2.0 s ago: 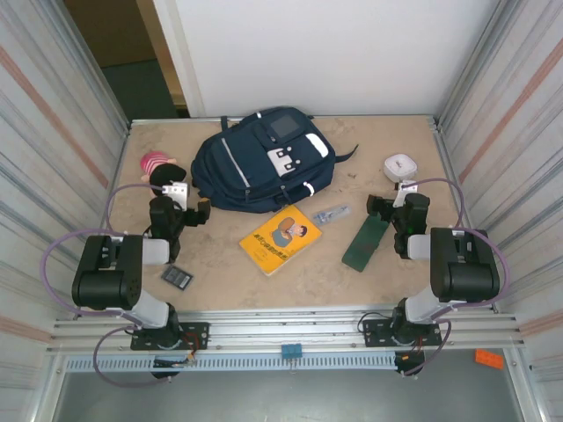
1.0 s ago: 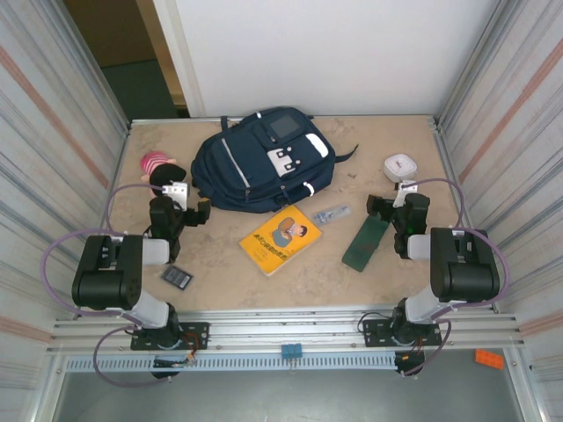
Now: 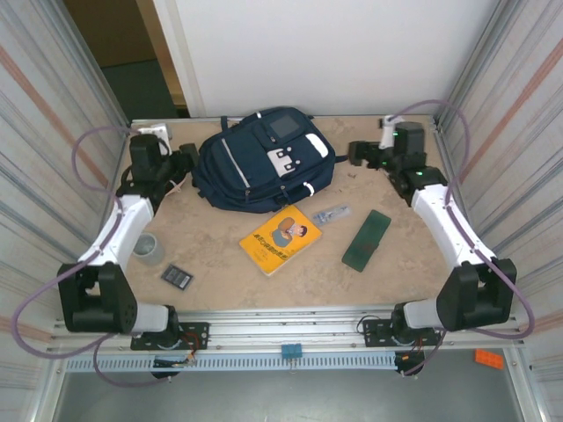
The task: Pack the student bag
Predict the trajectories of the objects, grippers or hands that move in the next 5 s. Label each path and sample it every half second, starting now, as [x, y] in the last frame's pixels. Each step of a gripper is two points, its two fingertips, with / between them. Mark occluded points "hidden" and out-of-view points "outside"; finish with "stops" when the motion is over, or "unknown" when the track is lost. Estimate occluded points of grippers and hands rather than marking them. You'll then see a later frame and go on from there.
navy blue backpack: [264, 161] [265, 161] [272, 165] [279, 177] [277, 188] [277, 188] [275, 188] [268, 188] [258, 186] [259, 190] [259, 194]
yellow book: [281, 240] [281, 240] [294, 237] [331, 229] [356, 224] stops
dark green flat case: [366, 240] [366, 240] [366, 240] [372, 242] [381, 245] stops
clear plastic stationery packet: [332, 215] [332, 215] [332, 215] hidden hidden [369, 186] stops
robot's left gripper: [169, 150]/[190, 146] [208, 169]/[219, 165] [214, 183]/[223, 180] [242, 213]/[252, 211] [245, 214]/[265, 215] [268, 203]/[274, 224] [278, 201]/[277, 224] [270, 191]/[270, 192] [249, 170]/[250, 171] stops
robot's right gripper: [354, 147]/[385, 147] [251, 228]/[274, 223] [247, 247]/[267, 242] [299, 229]/[319, 230] [326, 221]/[345, 227] [324, 211]/[342, 217] [322, 207]/[340, 213] [326, 205]/[342, 208] [313, 213]/[324, 207] [309, 207]/[315, 201] [316, 204]/[316, 204]

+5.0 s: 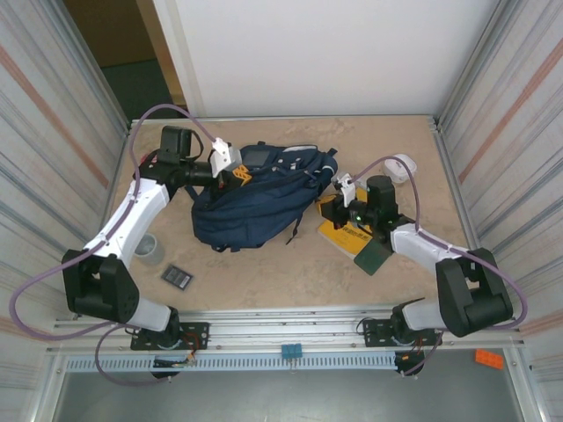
robot's left gripper: [250, 174]/[250, 175] [251, 174]/[251, 175] [254, 175]/[254, 176] [254, 169]/[255, 170] [266, 167]/[266, 168] [270, 174]/[270, 175] [271, 176]/[271, 177] [260, 175]/[261, 176] [261, 176]/[262, 177] [260, 172]/[261, 173] [262, 169]/[262, 170]
robot's right gripper: [316, 204]/[316, 204] [310, 207]/[318, 198] [315, 203]/[316, 202] [316, 212]/[317, 211] [308, 210]/[309, 209] [309, 203]/[312, 203] [310, 199]/[317, 199] [318, 192]/[325, 192] [309, 200]/[313, 199] [309, 203]/[311, 202] [310, 203]/[311, 203]

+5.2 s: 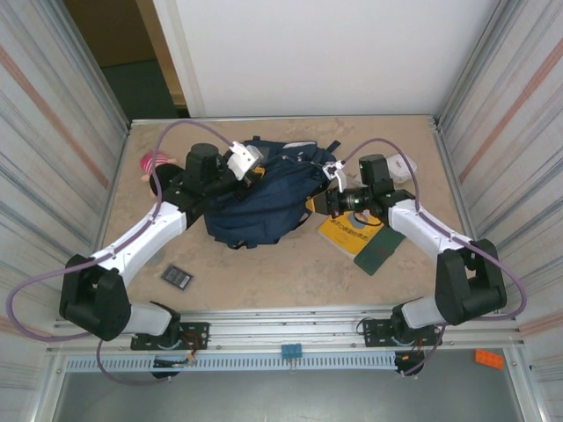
robot's left gripper: [261, 166]/[261, 167] [268, 163]/[269, 163] [281, 157]/[281, 157] [285, 161]/[286, 162] [283, 166]/[283, 167] [268, 166]/[275, 171] [249, 203]/[269, 204] [252, 218]/[269, 214] [258, 217]/[270, 213] [257, 211]/[261, 210] [259, 212]/[259, 212]
robot's right gripper: [307, 204]/[307, 204] [305, 207]/[305, 207] [301, 205]/[301, 205] [287, 206]/[296, 210] [299, 191]/[309, 203] [292, 190]/[293, 191] [279, 187]/[279, 187] [274, 186]/[275, 186] [272, 185]/[272, 186] [270, 188]/[271, 188] [273, 192]/[273, 192]

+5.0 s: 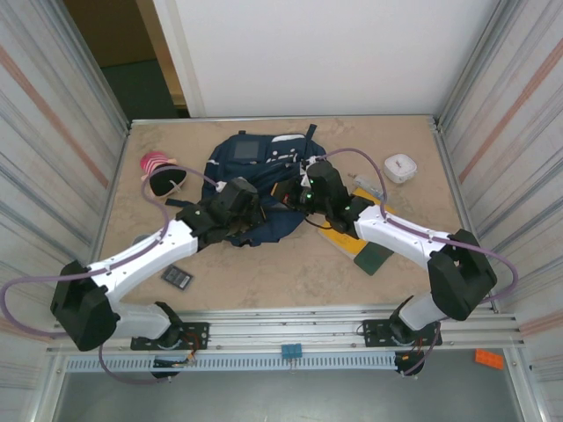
navy blue backpack: [262, 186] [264, 188] [268, 192] [275, 192] [283, 191] [292, 192] [300, 197] [302, 199] [304, 201] [304, 203] [287, 203]
robot's left gripper: [258, 212]/[259, 212] [268, 217]/[269, 216] [274, 224]/[275, 224] [262, 224]/[263, 224] [269, 220]/[269, 220] [271, 221]/[272, 221] [265, 219]/[266, 219] [271, 219]/[272, 219] [250, 202]/[250, 202] [244, 188]/[252, 187] [217, 175]/[235, 171]
robot's right gripper: [273, 192]/[273, 192] [276, 195]/[277, 196] [282, 208]/[283, 208] [296, 195]/[296, 195] [297, 192]/[305, 201] [305, 193]/[306, 193] [314, 168]/[319, 175] [310, 195]/[311, 196] [316, 161]/[316, 161] [313, 156]/[313, 156] [285, 152]/[286, 153]

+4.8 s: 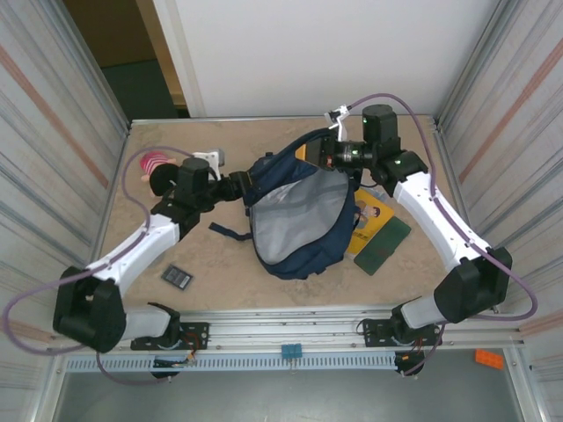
navy blue backpack: [301, 207] [267, 199] [262, 194] [256, 190] [252, 186] stops
dark green flat case: [382, 245] [382, 245] [382, 245] [382, 245] [382, 245] [382, 245] [382, 245] [382, 245] [382, 245] [391, 246] [394, 246]
robot's left gripper: [230, 177]/[247, 175] [201, 182]/[220, 175] [201, 187]/[219, 180] [221, 207]/[235, 199] [226, 214]/[240, 206] [222, 203]/[237, 195] [233, 196]/[248, 190] [271, 178]/[287, 176] [318, 190]/[334, 190] [328, 214]/[344, 215] [326, 210]/[340, 211]
robot's right gripper: [297, 154]/[298, 154] [264, 158]/[265, 158] [258, 190]/[265, 194] [258, 216]/[269, 226] [264, 219]/[279, 229] [272, 195]/[286, 203] [269, 205]/[281, 213] [342, 181]/[355, 193] [353, 230]/[364, 244] [363, 238]/[374, 253] [360, 224]/[373, 237]

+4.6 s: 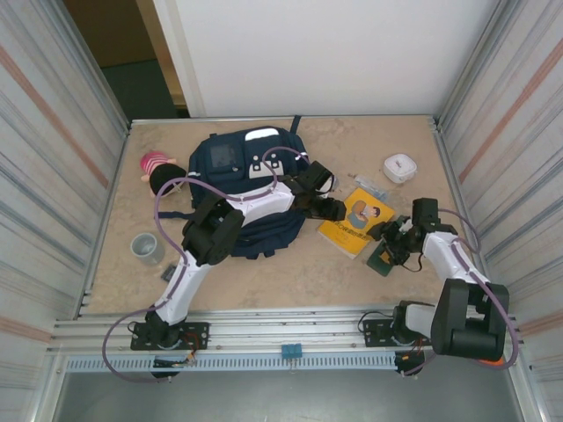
yellow book: [356, 224] [356, 224] [354, 223] [352, 221] [348, 221] [346, 222] [335, 222] [317, 207] [293, 182] [279, 166] [279, 165]
robot's left gripper: [328, 213]/[344, 215] [325, 209]/[340, 210] [326, 214]/[340, 214] [326, 213]/[338, 211] [321, 220]/[332, 217] [321, 217]/[332, 212] [320, 238]/[328, 233] [311, 218]/[314, 217] [293, 185]/[295, 182] [286, 185]/[287, 182] [288, 182]/[289, 179]
robot's right gripper: [369, 238]/[379, 254] [358, 226]/[371, 239] [357, 237]/[365, 243] [359, 238]/[363, 242] [357, 239]/[360, 243] [354, 241]/[358, 244] [341, 243]/[344, 246] [344, 210]/[355, 221] [315, 191]/[325, 207] [295, 181]/[299, 201] [296, 172]/[297, 185]

